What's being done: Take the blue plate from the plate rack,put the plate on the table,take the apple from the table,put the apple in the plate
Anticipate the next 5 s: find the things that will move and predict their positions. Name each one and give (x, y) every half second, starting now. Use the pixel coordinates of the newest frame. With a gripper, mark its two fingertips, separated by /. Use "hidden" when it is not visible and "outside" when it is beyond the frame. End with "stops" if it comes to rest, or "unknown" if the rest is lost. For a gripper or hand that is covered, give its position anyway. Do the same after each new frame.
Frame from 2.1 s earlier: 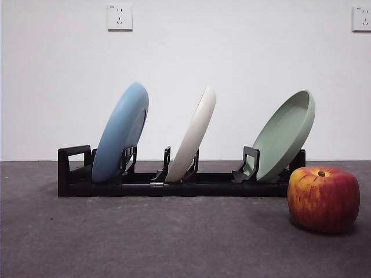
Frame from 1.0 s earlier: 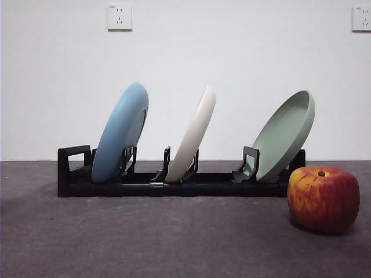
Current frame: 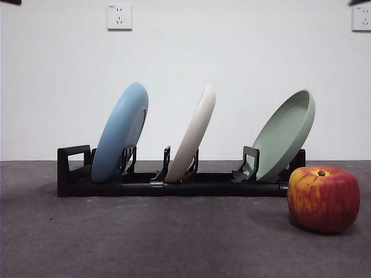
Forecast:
blue plate: (120, 133) (120, 133) (120, 133) (120, 133) (119, 132) (121, 103) (118, 35) (73, 1) hidden (68, 78) (108, 178)
left gripper: outside (53, 29)/(75, 1) (101, 48)/(125, 27) (122, 94)/(149, 82) (127, 96)/(146, 92) (133, 87)/(145, 90) outside outside outside (88, 28)/(94, 33) (148, 169)/(154, 184)

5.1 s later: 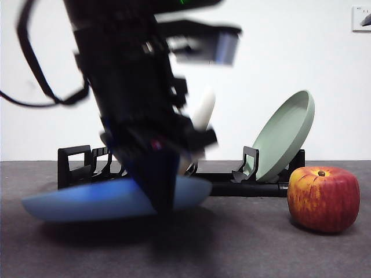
blue plate: (117, 199) (137, 219) (141, 226) stops
red apple: (323, 199) (323, 199) (323, 199) (323, 199) (323, 199) (287, 171) (196, 143) (152, 188) (152, 199) (149, 200) (148, 200)
left gripper: (161, 198)/(166, 215) (185, 186)/(218, 208) outside outside outside outside outside outside outside outside outside
right gripper: outside (323, 1)/(356, 41) (302, 22)/(348, 58) (288, 103)/(343, 118) (287, 211)/(344, 197) (255, 178)/(307, 170) (164, 144)/(220, 147) (116, 195)/(176, 188) (112, 160)/(177, 160) outside outside

